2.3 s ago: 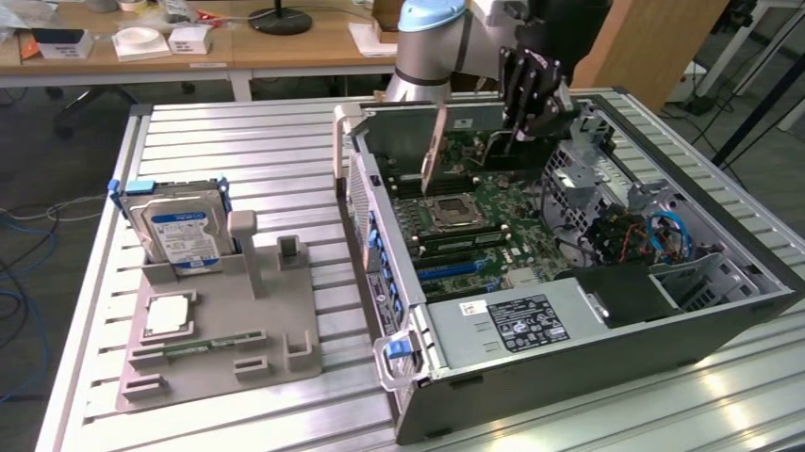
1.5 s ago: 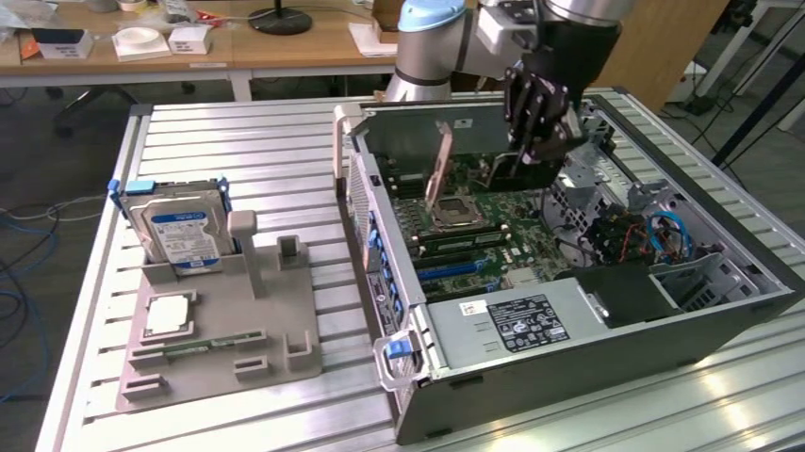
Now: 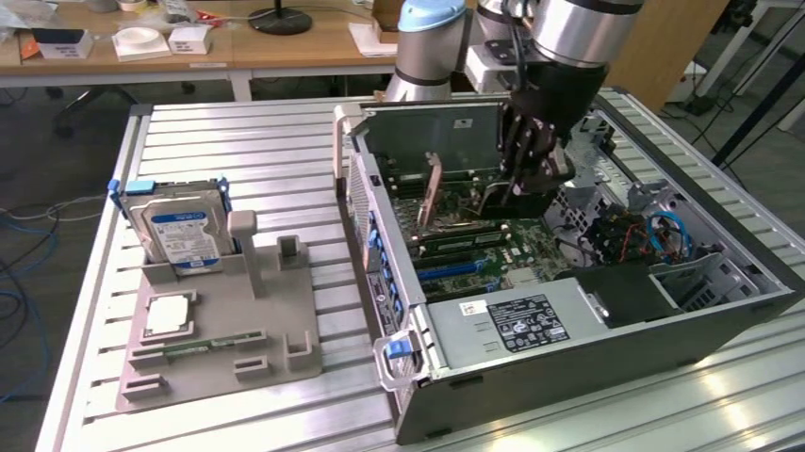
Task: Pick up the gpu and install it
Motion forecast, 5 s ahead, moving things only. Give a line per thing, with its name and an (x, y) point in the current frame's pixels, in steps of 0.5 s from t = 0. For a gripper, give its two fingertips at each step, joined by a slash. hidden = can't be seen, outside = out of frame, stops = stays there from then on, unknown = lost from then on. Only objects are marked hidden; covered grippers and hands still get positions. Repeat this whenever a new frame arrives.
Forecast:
graphics card with metal bracket: (488, 200) (487, 211) (485, 221) (482, 226) (481, 230) (479, 233) (478, 237) (475, 239) (471, 241) (466, 245) (460, 249)
gripper: (504, 193)/(509, 203) (505, 206)/(510, 217) (502, 213)/(507, 223) (498, 218)/(503, 228) (497, 222)/(502, 232) (496, 224)/(502, 234) (492, 228)/(498, 238) (489, 232)/(495, 242) (485, 235)/(490, 245) (475, 236)/(479, 246) (469, 241)/(473, 250)

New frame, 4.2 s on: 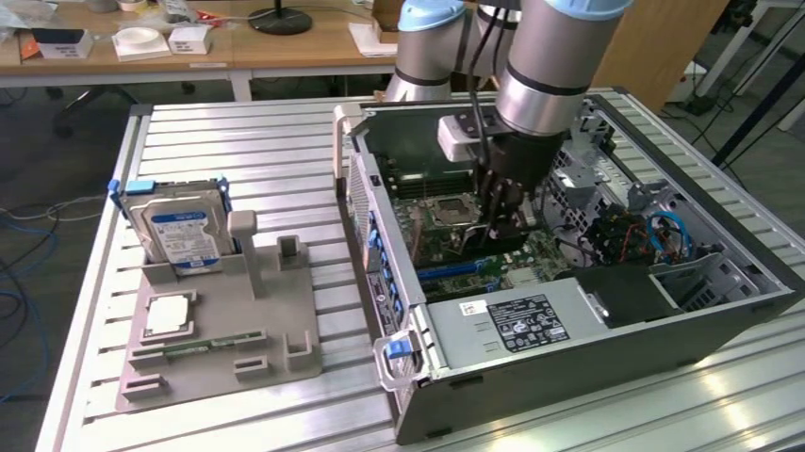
graphics card with metal bracket: (469, 242) (464, 246) (460, 249) (459, 250) (459, 251) stops
gripper: (482, 234)/(487, 244) (471, 238)/(475, 248) (469, 241)/(473, 251) (468, 243)/(472, 253) (466, 244)/(471, 254) stops

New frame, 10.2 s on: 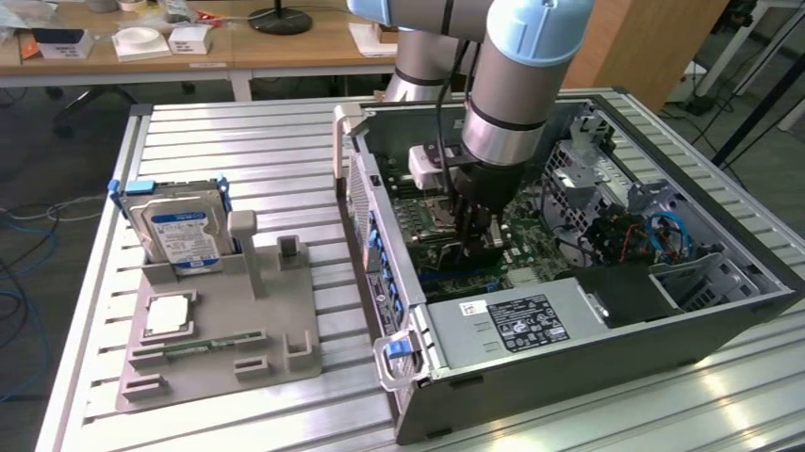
gripper: (458, 251)/(463, 261) (458, 251)/(462, 261) (458, 252)/(462, 261) (458, 252)/(462, 261) (458, 252)/(462, 262) (458, 252)/(462, 262) (458, 253)/(462, 263) (457, 253)/(462, 263) (457, 252)/(462, 264) (455, 245)/(466, 270) (456, 234)/(469, 262)

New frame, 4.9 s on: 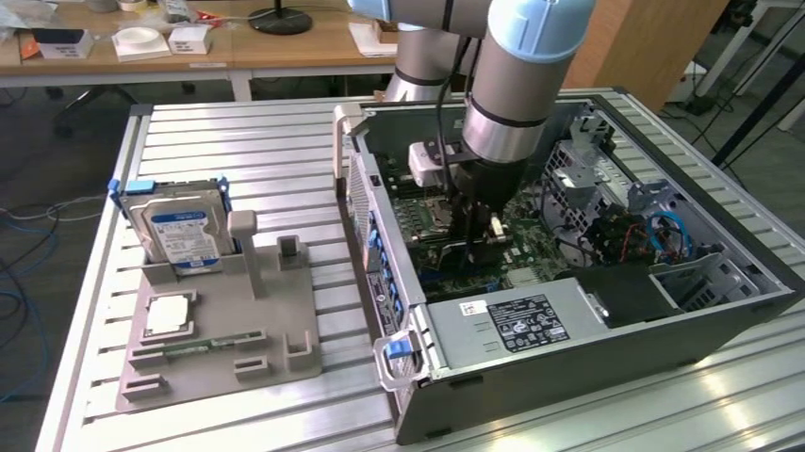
gripper: (456, 237)/(468, 265) (459, 225)/(471, 254) (461, 215)/(474, 244) (462, 217)/(473, 241) (464, 224)/(470, 236) (467, 229)/(468, 231) (467, 230)/(467, 230) (467, 230)/(467, 230) (467, 230)/(467, 230) (463, 232)/(463, 233) (460, 236)/(460, 237)

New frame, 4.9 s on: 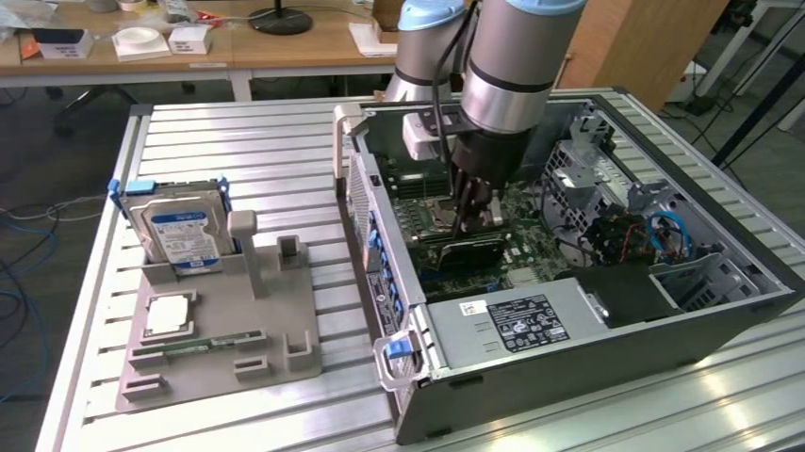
gripper: (460, 236)/(460, 236) (458, 240)/(459, 241) (457, 245)/(457, 245) (455, 247)/(455, 248) (455, 248)/(455, 249) (452, 240)/(452, 240) (437, 236)/(437, 236) (419, 238)/(419, 239) (408, 238)/(408, 239) stops

